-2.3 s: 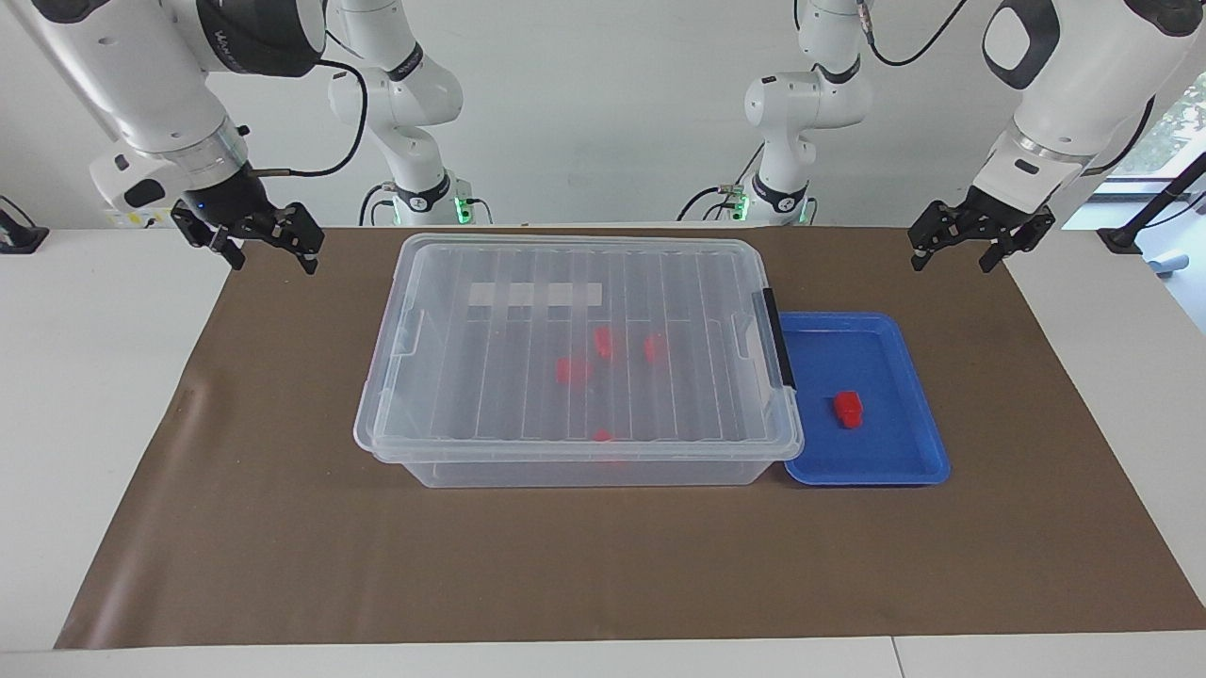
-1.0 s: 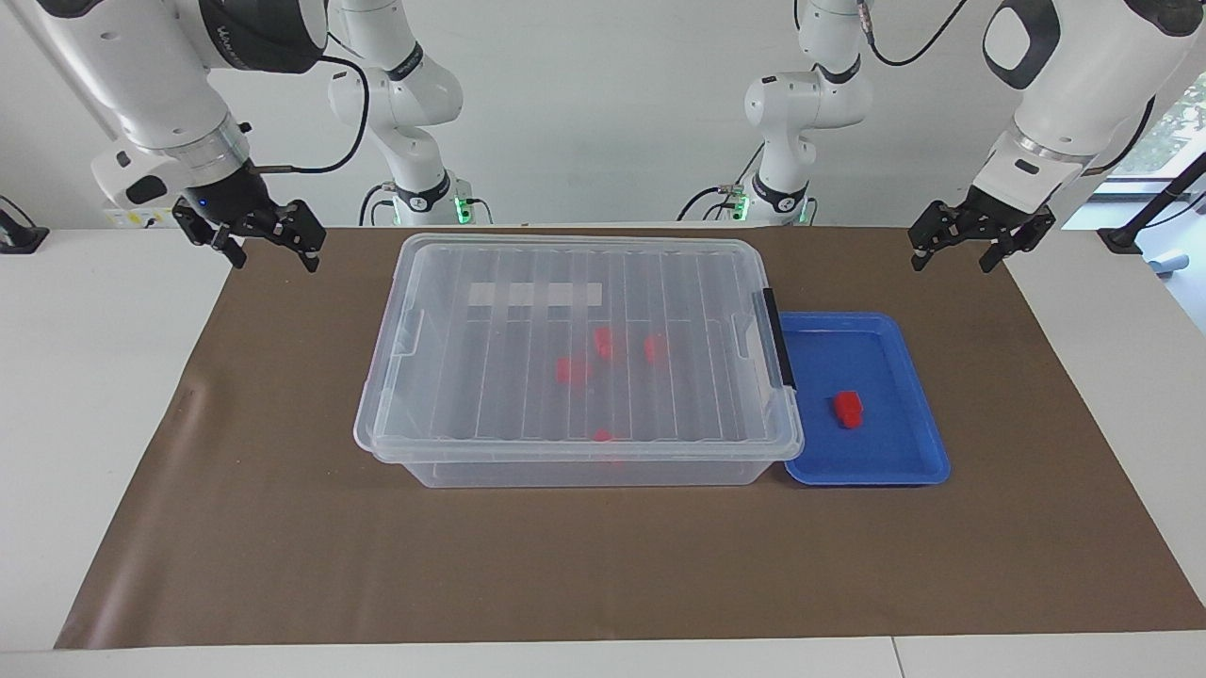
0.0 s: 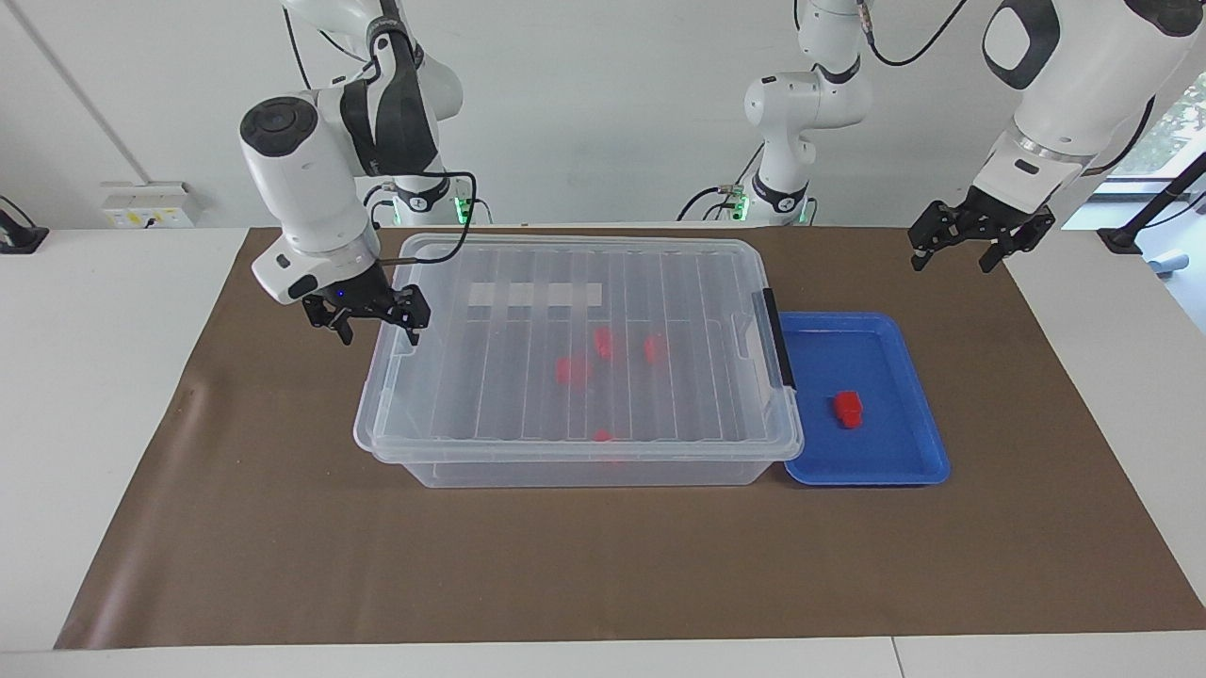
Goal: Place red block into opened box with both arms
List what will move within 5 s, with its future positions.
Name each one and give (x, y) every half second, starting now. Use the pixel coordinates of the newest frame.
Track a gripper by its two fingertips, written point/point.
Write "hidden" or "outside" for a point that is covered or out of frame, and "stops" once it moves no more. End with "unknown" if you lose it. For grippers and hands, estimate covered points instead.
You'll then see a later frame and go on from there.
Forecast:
clear plastic box lid: (580, 345) (580, 345) (553, 345) (505, 345) (469, 344) (445, 343) stops
red block: (848, 409) (848, 409) (848, 409) (848, 409) (848, 409) (848, 409) (848, 409) (858, 402) (874, 369) (849, 326) (753, 336)
robot's left gripper: (924, 264)/(987, 264) (924, 264)/(987, 264) (924, 270)/(988, 270) (900, 318)/(960, 318) (857, 373)/(911, 375) (830, 399)/(880, 399) (827, 403)/(874, 403) (841, 405)/(860, 404) (869, 366)/(889, 366) (835, 316)/(857, 317) (720, 324)/(741, 326)
robot's right gripper: (353, 345)/(414, 346) (335, 341)/(394, 343) (294, 342)/(354, 342) (254, 344)/(315, 340) (214, 340)/(276, 333) (199, 337)/(261, 330) (196, 337)/(258, 329) (206, 323)/(272, 315) (226, 268)/(296, 262) stops

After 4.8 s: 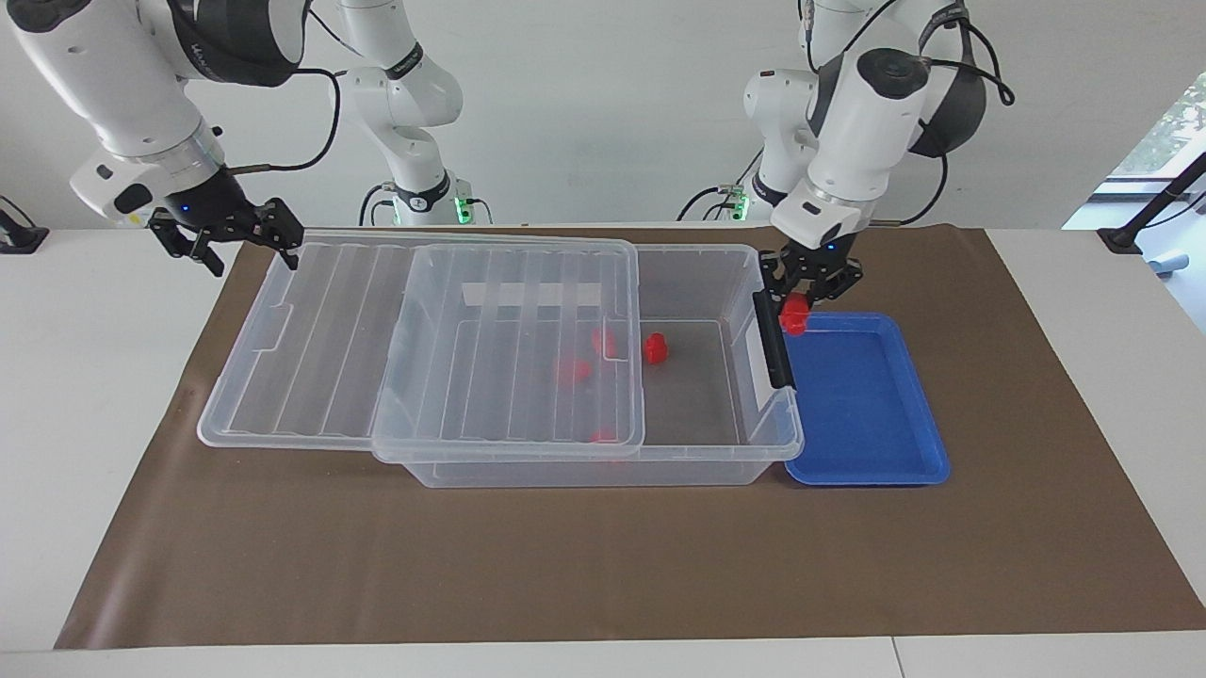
clear plastic box lid: (441, 343) (441, 343) (441, 343) (441, 343) (441, 343) (441, 343) (441, 343) (441, 343) (441, 343) (452, 343) (495, 345)
red block: (795, 315) (712, 362) (699, 390) (692, 401) stops
robot's left gripper: (761, 309)/(783, 311) (700, 360)/(720, 362) (685, 390)/(704, 392) (679, 398)/(701, 400) (668, 385)/(720, 390) (690, 336)/(746, 340) (777, 336)/(833, 330) (856, 318)/(915, 311) (902, 275)/(965, 272) stops
robot's right gripper: (222, 271)/(292, 265) (222, 271)/(291, 266) (221, 271)/(291, 266) (221, 271)/(291, 266) (221, 271)/(291, 266) (221, 271)/(291, 266) (205, 287)/(264, 280) (219, 332)/(222, 332) (230, 340)/(231, 340) (248, 343)/(248, 343) (291, 349)/(291, 349)

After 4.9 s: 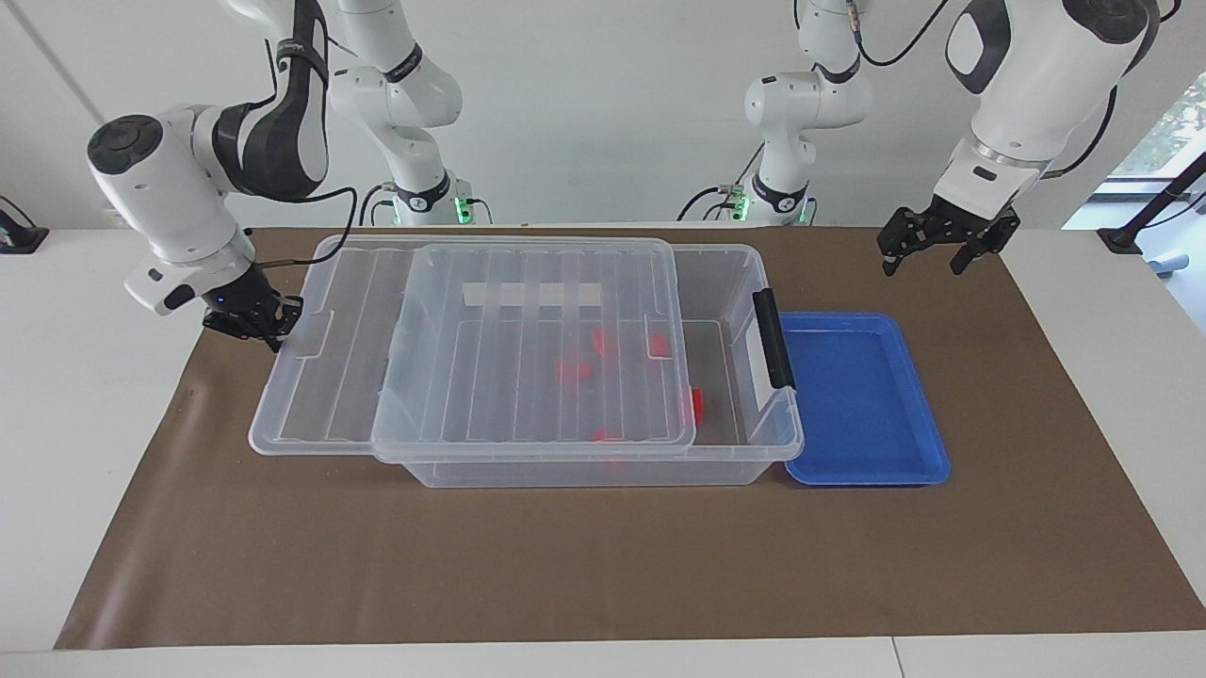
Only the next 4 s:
clear plastic box lid: (484, 345) (521, 345) (549, 345) (567, 345) (579, 345) stops
robot's left gripper: (894, 269)/(958, 267) (903, 266)/(966, 264) (916, 257)/(978, 256) stops
robot's right gripper: (279, 348)/(279, 348) (324, 350)/(324, 350) (352, 348)/(353, 348) (361, 347)/(362, 347) (373, 346)/(374, 346) (341, 313)/(344, 313) (312, 259)/(325, 260) (285, 254)/(340, 258) (262, 251)/(328, 257)

